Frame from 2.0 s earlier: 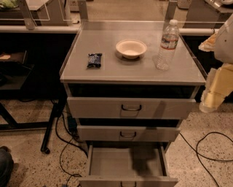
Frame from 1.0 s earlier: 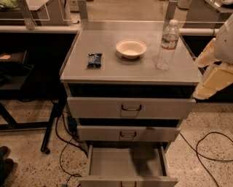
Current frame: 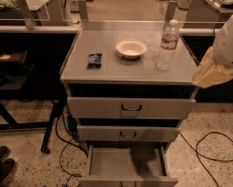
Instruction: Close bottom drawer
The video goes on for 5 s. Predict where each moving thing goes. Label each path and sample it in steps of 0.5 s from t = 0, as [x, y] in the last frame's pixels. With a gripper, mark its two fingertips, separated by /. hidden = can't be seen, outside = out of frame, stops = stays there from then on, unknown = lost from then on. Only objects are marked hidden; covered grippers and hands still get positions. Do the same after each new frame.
robot gripper with yellow fingers: [193, 83]/[193, 79] [189, 107]/[189, 102] [180, 138]/[180, 133] [179, 141]/[179, 136] [174, 156]/[173, 151] [168, 171]/[166, 166] [162, 175]/[161, 170] [160, 178]/[160, 174] [158, 182]/[157, 178] [155, 186]/[154, 182] [151, 186]/[151, 186]

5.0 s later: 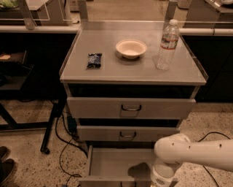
gray drawer with black handle: [127, 167] [127, 167] [127, 167] [127, 167] [127, 167] [127, 167] [127, 167] [127, 164] [127, 162] [127, 159] [127, 156]
robot gripper with yellow fingers: [151, 186]/[151, 186] [155, 186]/[154, 186] [155, 186]/[154, 186] [153, 186]/[153, 186] [151, 186]/[150, 186] [150, 186]/[149, 186] [150, 186]/[150, 186] [150, 185]/[149, 184] [150, 184]/[149, 181] [148, 179]/[147, 176] [146, 178]/[145, 174]

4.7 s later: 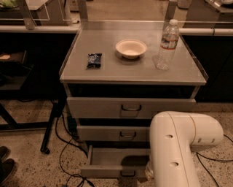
gray drawer with black handle: [127, 157] [127, 156] [127, 155] [127, 155] [127, 155] [127, 150] [127, 148] [127, 145] [127, 139] stops
robot gripper with yellow fingers: [147, 176]/[146, 172] [146, 180]/[145, 176] [145, 179]/[145, 175] [145, 176]/[144, 172] [145, 172]/[144, 168] [141, 166]/[141, 162] [141, 162]/[140, 159] [141, 159]/[140, 156] [141, 153]/[140, 150] [142, 155]/[142, 152] [144, 157]/[143, 153]

